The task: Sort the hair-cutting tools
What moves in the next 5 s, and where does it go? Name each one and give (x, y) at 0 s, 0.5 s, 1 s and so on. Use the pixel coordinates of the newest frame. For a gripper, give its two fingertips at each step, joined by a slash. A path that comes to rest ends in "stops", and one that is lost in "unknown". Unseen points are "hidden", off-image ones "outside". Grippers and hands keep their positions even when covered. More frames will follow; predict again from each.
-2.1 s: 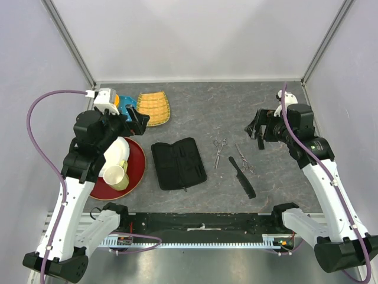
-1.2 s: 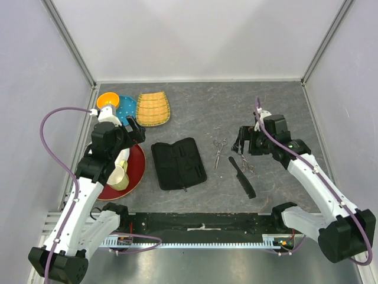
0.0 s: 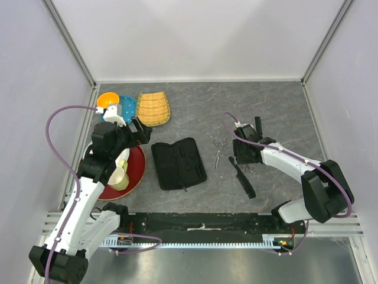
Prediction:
black comb with handle: (242, 177) (242, 177) (242, 176) (242, 176) (243, 176) (240, 177) (236, 178) (235, 178) (235, 178) (234, 178) (228, 175)
robot's left gripper: (132, 132)/(150, 128) (136, 133)/(153, 130) (136, 133)/(153, 130) (136, 133)/(153, 130) (136, 133)/(153, 130) (137, 133)/(154, 131) (137, 134)/(155, 132) (137, 135)/(155, 133) (136, 136)/(154, 134) (136, 137)/(154, 134) (159, 144)/(172, 143)
robot's right gripper: (236, 162)/(244, 161) (230, 166)/(238, 165) (230, 166)/(238, 164) (226, 158)/(234, 156) (228, 162)/(239, 160) (230, 167)/(236, 166) (232, 167)/(233, 166) (231, 167)/(234, 166) (232, 166)/(233, 166) (232, 165)/(233, 165) (227, 162)/(228, 162)

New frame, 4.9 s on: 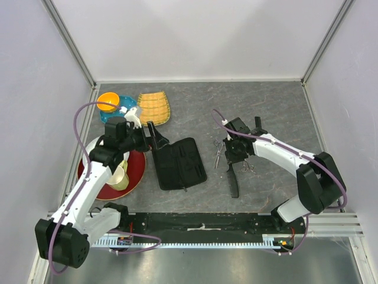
black comb with handle: (232, 176) (209, 171) (200, 171) (194, 171) (186, 167) (174, 164) (172, 166) (172, 168) (167, 166) (160, 163) (154, 161)
black zippered tool case: (179, 164) (179, 164) (179, 164) (179, 164) (179, 164) (179, 164) (179, 164) (179, 160) (184, 153) (191, 145) (193, 140)
robot's left gripper: (154, 142)/(168, 141) (181, 146)/(191, 144) (188, 148)/(196, 145) (193, 149)/(193, 149) (183, 143)/(183, 143) (169, 134)/(169, 134) (176, 140)/(176, 140) (177, 141)/(177, 141) (176, 140)/(176, 140) (166, 135)/(166, 135) (150, 133)/(150, 133)
robot's right gripper: (229, 162)/(230, 162) (205, 158)/(206, 158) (191, 160)/(192, 160) (191, 155)/(191, 155) (199, 152)/(213, 150) (199, 172)/(212, 170) (195, 177)/(206, 177) (200, 174)/(203, 174) (209, 140)/(221, 138) (190, 134)/(203, 129) (178, 149)/(182, 147)

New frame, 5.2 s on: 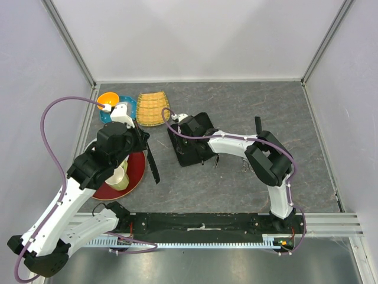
black comb with handle: (151, 161) (152, 159) (154, 160) (166, 147) (179, 125) (179, 117) (179, 112) (180, 113) (184, 126) (191, 159) (195, 174)
black zippered tool case: (193, 140) (189, 151) (188, 162) stops
robot's left gripper: (148, 134)/(148, 134) (148, 132)/(148, 132) (153, 133)/(153, 133) (160, 123)/(160, 123) (166, 94)/(166, 94) (154, 85)/(154, 85) (158, 84)/(158, 84) (159, 84)/(159, 84) (152, 104)/(162, 97) (154, 146)/(163, 142) (168, 168)/(172, 166)
robot's right gripper: (178, 150)/(179, 150) (185, 168)/(185, 168) (193, 186)/(199, 181) (187, 162)/(198, 159) (187, 132)/(190, 132) (192, 121)/(191, 121) (189, 124)/(188, 124) (189, 124)/(189, 124) (195, 126)/(195, 126) (210, 158)/(210, 158) (216, 179)/(216, 179)

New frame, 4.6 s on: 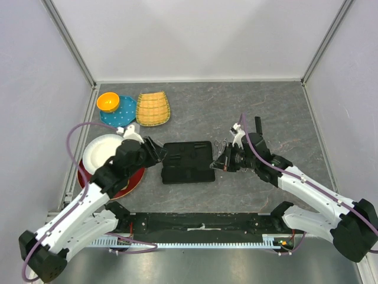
black comb with handle: (192, 166) (196, 176) (199, 177) (202, 174) (203, 173) (199, 174) (194, 174) (191, 174) (188, 173) stops
robot's left gripper: (159, 152)/(166, 149) (170, 172)/(173, 170) (171, 181)/(173, 180) (167, 182)/(170, 181) (167, 181)/(170, 180) (168, 181)/(170, 180) stops
robot's right gripper: (211, 166)/(211, 166) (216, 180)/(216, 180) (217, 179)/(217, 179) (221, 172)/(221, 172) (222, 174)/(222, 174) (219, 175)/(219, 175) (211, 173)/(211, 173) (204, 173)/(204, 173) (201, 173)/(201, 173) (200, 173)/(200, 173) (194, 170)/(202, 172)

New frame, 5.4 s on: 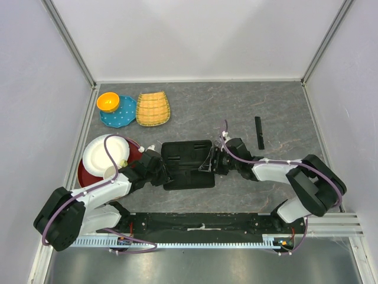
robot's left gripper: (170, 180)/(173, 178) (168, 171)/(175, 169) (170, 140)/(182, 140) (174, 144)/(186, 145) (175, 150)/(187, 151) (176, 152)/(187, 153) stops
robot's right gripper: (200, 169)/(209, 171) (224, 150)/(237, 151) (250, 132)/(266, 134) (255, 135)/(269, 137) (255, 141)/(264, 142) (257, 141)/(267, 142) (256, 138)/(268, 139) (256, 142)/(265, 142) (258, 142)/(263, 143) (257, 142)/(262, 143) (255, 139)/(266, 141)

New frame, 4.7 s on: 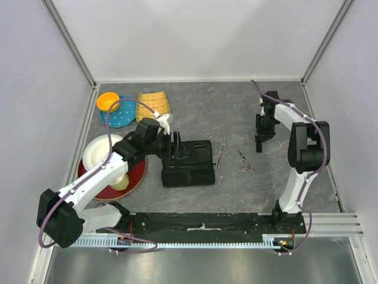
robot's right gripper: (256, 141)/(262, 141) (255, 139)/(266, 141) (254, 143)/(262, 145) (256, 144)/(260, 144) (255, 145)/(259, 146) (255, 149)/(264, 151) (251, 150)/(261, 153) (253, 149)/(264, 152) (255, 150)/(265, 152) stops

